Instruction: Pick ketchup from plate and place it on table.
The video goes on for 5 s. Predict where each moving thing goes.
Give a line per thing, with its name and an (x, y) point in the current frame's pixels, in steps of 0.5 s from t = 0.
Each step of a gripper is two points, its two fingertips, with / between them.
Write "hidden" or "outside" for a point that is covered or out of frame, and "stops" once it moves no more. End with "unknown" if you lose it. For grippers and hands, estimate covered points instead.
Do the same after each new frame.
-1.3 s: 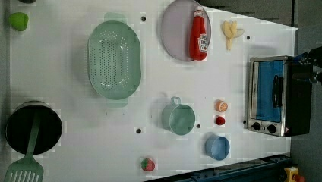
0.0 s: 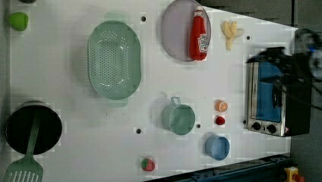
red ketchup bottle: (199, 36) (199, 36) (199, 35) (196, 30) (197, 26) (198, 24) (210, 25) (265, 20) (271, 33) (251, 56) (231, 79)
black robot gripper: (247, 62)/(260, 80) (218, 56)/(231, 70) (196, 54)/(212, 61) (191, 44)/(205, 49) (189, 40)/(200, 43) (188, 39)/(198, 42) (199, 41)/(209, 44) (248, 35)/(258, 39) (254, 48)/(264, 50) (236, 69)/(246, 71) (218, 91)/(228, 91)

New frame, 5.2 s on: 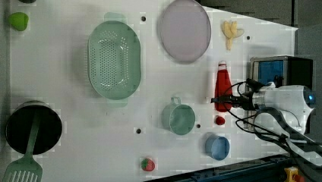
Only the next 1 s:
red ketchup bottle: (223, 88) (218, 89) (213, 89)
black robot gripper: (211, 100)/(220, 100) (241, 92)/(252, 100) (271, 83)/(284, 101)

